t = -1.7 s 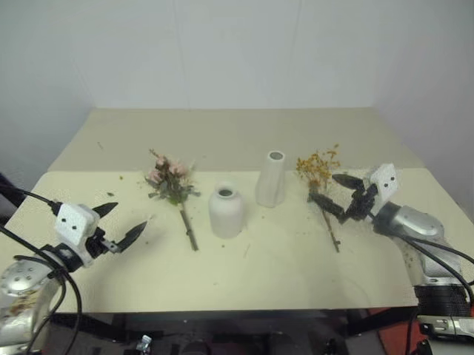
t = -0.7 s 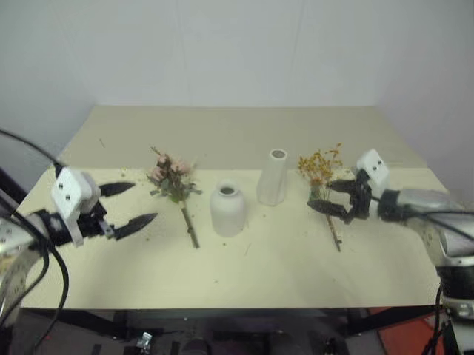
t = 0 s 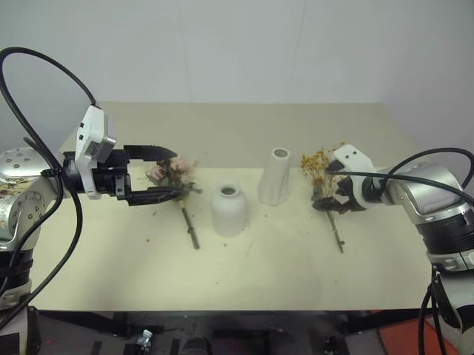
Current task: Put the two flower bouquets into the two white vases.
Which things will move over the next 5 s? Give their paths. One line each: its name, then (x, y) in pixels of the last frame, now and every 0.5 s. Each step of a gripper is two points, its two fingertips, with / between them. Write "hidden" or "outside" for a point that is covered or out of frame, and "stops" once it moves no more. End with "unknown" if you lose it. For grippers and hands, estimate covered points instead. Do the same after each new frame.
yellow flower bouquet: (321, 186) (314, 184) (323, 156) (333, 90) (312, 53) (307, 54) (305, 60) (303, 67) (288, 104) (283, 117) (285, 118)
left gripper: (178, 155)/(183, 191) (181, 152)/(188, 188) (177, 150)/(188, 184) (170, 149)/(184, 179) (169, 150)/(184, 178) (167, 149)/(183, 177) (167, 150)/(183, 179) (167, 151)/(184, 180) (169, 151)/(185, 180) (155, 160)/(172, 186) (148, 184)/(171, 202)
right gripper: (326, 169)/(312, 205) (315, 175)/(311, 205) (316, 159)/(316, 177) (312, 115)/(309, 119) (286, 94)/(280, 97) (279, 98)/(273, 100) (278, 106)/(273, 108) (278, 115)/(272, 116) (276, 134)/(263, 137) (294, 139)/(271, 152) (287, 156)/(273, 179)

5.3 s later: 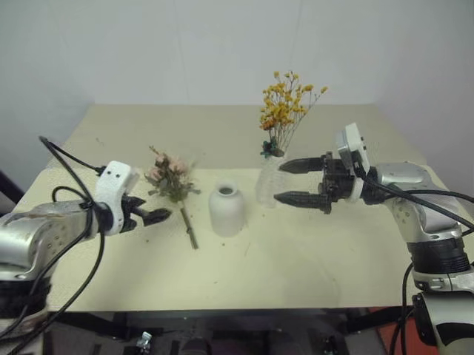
pink rose bouquet: (175, 189) (175, 189) (179, 187) (184, 184) (178, 150) (154, 76) (158, 46) (205, 49) (225, 59) (233, 81) (240, 108)
left gripper: (146, 201)/(172, 212) (174, 197)/(184, 208) (188, 188)/(196, 200) (195, 188)/(199, 195) (180, 168)/(183, 173) (159, 117)/(161, 121) (167, 76)/(170, 81) (213, 86)/(217, 90) (232, 99)/(235, 103) (234, 118)/(237, 125) (231, 142)/(235, 152)
right gripper: (278, 168)/(273, 197) (271, 176)/(271, 209) (272, 177)/(271, 210) (271, 176)/(269, 208) (268, 173)/(265, 205) (265, 170)/(261, 201) (268, 166)/(261, 196) (274, 164)/(265, 193) (278, 165)/(268, 194) stops

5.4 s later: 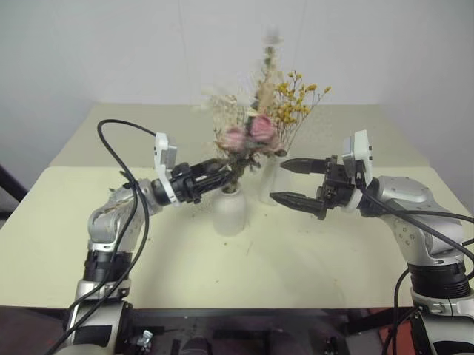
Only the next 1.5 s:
left gripper: (229, 160)/(233, 175) (185, 171)/(198, 191) (139, 180)/(158, 205) (121, 186)/(142, 212)
right gripper: (279, 165)/(269, 195) (289, 171)/(278, 198) (302, 178)/(290, 203) (307, 180)/(295, 203)

